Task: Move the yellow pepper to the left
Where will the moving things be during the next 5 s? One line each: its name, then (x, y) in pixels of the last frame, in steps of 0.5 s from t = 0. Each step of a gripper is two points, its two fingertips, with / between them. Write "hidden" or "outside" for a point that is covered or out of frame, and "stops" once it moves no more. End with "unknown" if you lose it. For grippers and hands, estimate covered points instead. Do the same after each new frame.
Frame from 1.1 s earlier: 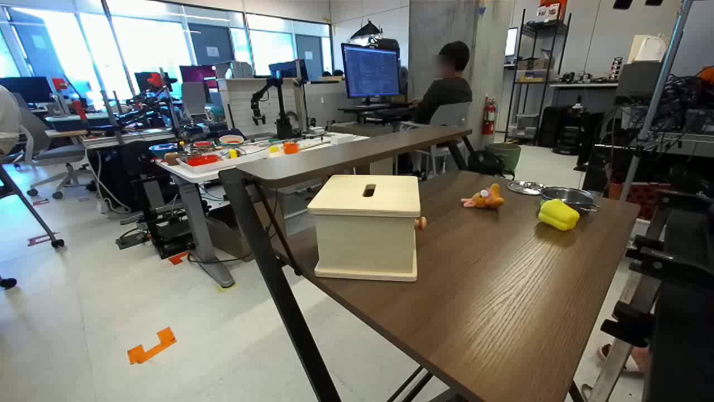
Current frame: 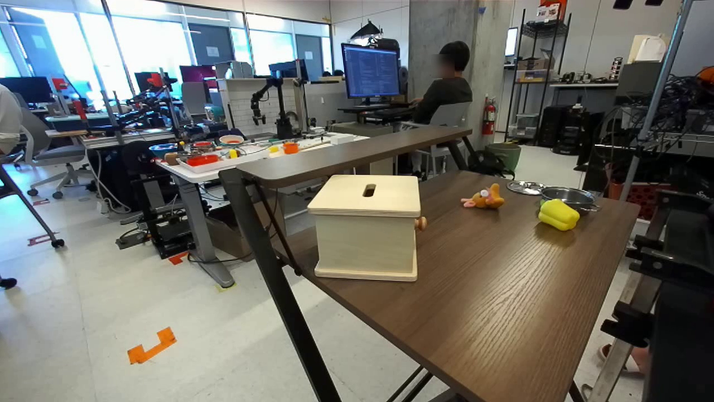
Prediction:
yellow bell pepper: (559, 214) (559, 214) (559, 214) (559, 214) (559, 214) (559, 214) (558, 214) (554, 213) (540, 197) (526, 206) (513, 219)
gripper: (652, 4)/(623, 8) (634, 27)/(608, 31) (578, 95)/(561, 94) (571, 159)/(554, 157) (588, 197)/(570, 199) (592, 207)/(572, 212) (571, 213)/(556, 218) (564, 214)/(557, 218) (549, 195)/(549, 202) (521, 185)/(528, 193) (511, 212)/(530, 221)

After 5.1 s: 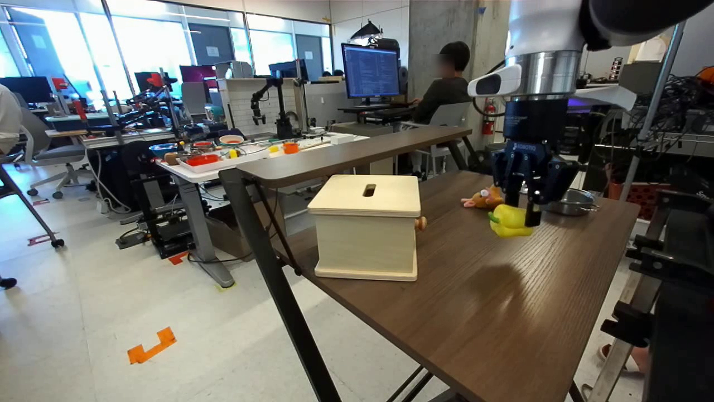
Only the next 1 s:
yellow bell pepper: (511, 221) (510, 245) (509, 247)
gripper: (511, 216)/(530, 224) (505, 239)/(530, 244) (489, 236)/(533, 243)

